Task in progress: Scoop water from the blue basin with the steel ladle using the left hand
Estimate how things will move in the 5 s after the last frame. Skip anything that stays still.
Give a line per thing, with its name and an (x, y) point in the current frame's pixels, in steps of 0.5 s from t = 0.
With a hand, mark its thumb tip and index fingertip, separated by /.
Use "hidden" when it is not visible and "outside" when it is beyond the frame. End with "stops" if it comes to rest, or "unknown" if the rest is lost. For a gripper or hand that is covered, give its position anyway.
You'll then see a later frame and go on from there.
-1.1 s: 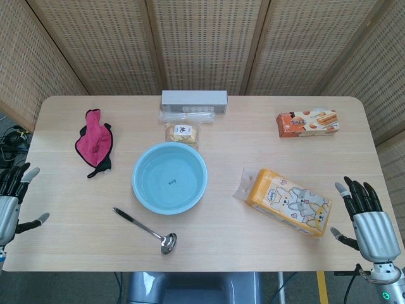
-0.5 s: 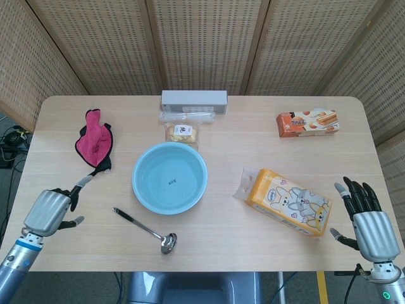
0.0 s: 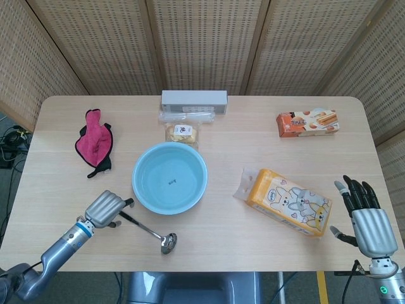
steel ladle: (147, 231) (147, 231) (147, 231) (147, 231) (147, 232) (144, 232) (144, 219) (150, 199) (160, 182) (168, 180) (168, 180)
left robot hand: (120, 222)/(133, 204) (127, 220)/(136, 208) (129, 221)/(138, 210) (131, 221)/(139, 211) (132, 218)/(139, 210) (126, 216)/(133, 209) (124, 204)/(130, 196) (128, 185)/(134, 176) (138, 171)/(144, 163) (147, 171)/(153, 162) (148, 171)/(153, 163)
right robot hand: (330, 227)/(335, 182) (331, 227)/(336, 182) (331, 228)/(336, 182) (331, 228)/(336, 182) (331, 229)/(337, 182) (331, 229)/(336, 183) (331, 229)/(337, 182) (332, 227)/(338, 181) (335, 224)/(343, 178) (338, 221)/(347, 175) (340, 220)/(349, 173)

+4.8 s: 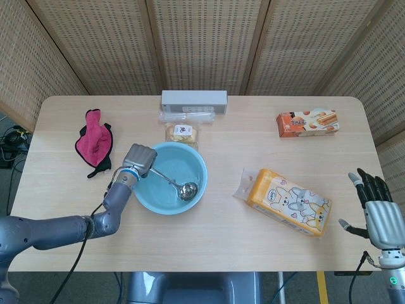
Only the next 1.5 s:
steel ladle: (169, 181) (167, 178) (166, 174) (162, 164)
left robot hand: (148, 172)/(154, 163) (147, 170)/(153, 162) (144, 166)/(150, 157) (140, 154)/(145, 146)

